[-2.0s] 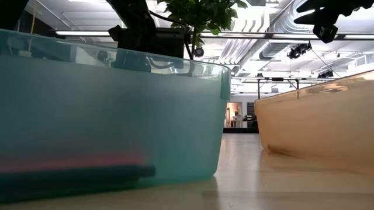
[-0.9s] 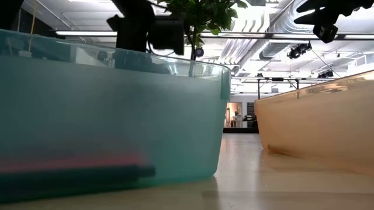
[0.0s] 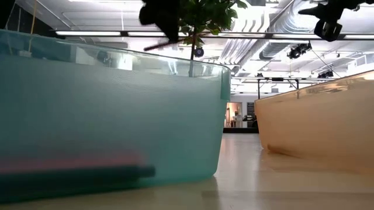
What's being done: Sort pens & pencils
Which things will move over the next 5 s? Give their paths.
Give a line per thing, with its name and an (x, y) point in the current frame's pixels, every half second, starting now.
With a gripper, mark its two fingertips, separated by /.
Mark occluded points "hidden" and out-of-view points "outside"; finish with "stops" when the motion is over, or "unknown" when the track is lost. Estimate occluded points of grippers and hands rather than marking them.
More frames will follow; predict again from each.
red pencil: (173, 42) (176, 5) hidden hidden hidden hidden hidden hidden hidden hidden hidden
robot's left gripper: (176, 37)/(176, 37) outside outside outside outside outside outside outside outside outside outside
robot's right gripper: (301, 3)/(299, 14) outside outside outside outside outside outside outside outside outside outside

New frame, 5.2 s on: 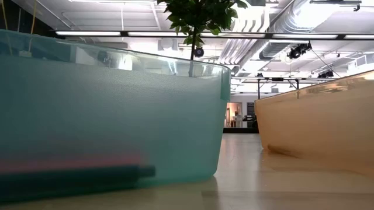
robot's left gripper: outside outside outside outside outside outside outside (100, 7)/(100, 7) (142, 46)/(142, 46) (165, 63)/(165, 63) (181, 71)/(181, 71)
robot's right gripper: outside outside outside outside/(364, 3) outside outside outside outside outside outside/(300, 0) outside/(310, 3)

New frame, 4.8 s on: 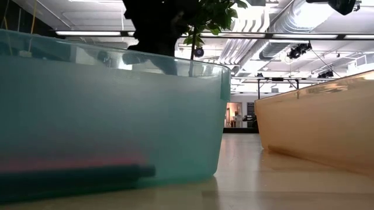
robot's left gripper: (176, 67)/(177, 67) (189, 72)/(189, 72) (186, 82)/(186, 82) (185, 84)/(185, 84) (181, 87)/(181, 87) (178, 89)/(180, 89) (172, 95)/(180, 92) (166, 112)/(172, 111) (167, 113)/(173, 113) (163, 117)/(169, 116) (167, 127)/(173, 126)
robot's right gripper: outside/(306, 0) outside/(313, 7) stops

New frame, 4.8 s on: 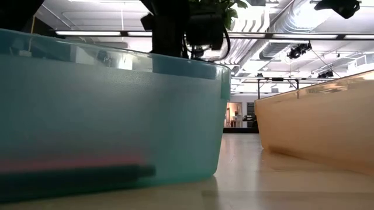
robot's left gripper: (168, 119)/(174, 118) (168, 128)/(174, 128) (179, 128)/(186, 126) (179, 134)/(186, 132) (166, 133)/(172, 133) (158, 133)/(160, 134) (158, 132)/(160, 132) (168, 114)/(169, 114) (183, 88)/(183, 88) (208, 48)/(208, 48) (233, 3)/(233, 3)
robot's right gripper: outside/(314, 9) outside/(314, 9) outside/(314, 9) outside/(314, 9) outside/(314, 9) outside/(314, 9) outside/(313, 8) outside/(312, 8) outside/(312, 8) outside/(315, 7) outside

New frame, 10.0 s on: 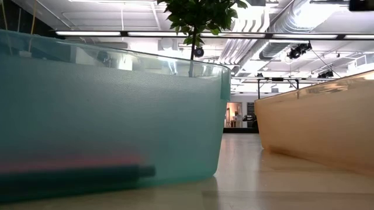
robot's left gripper: outside outside outside outside outside outside outside outside outside outside (93, 5)/(88, 1)

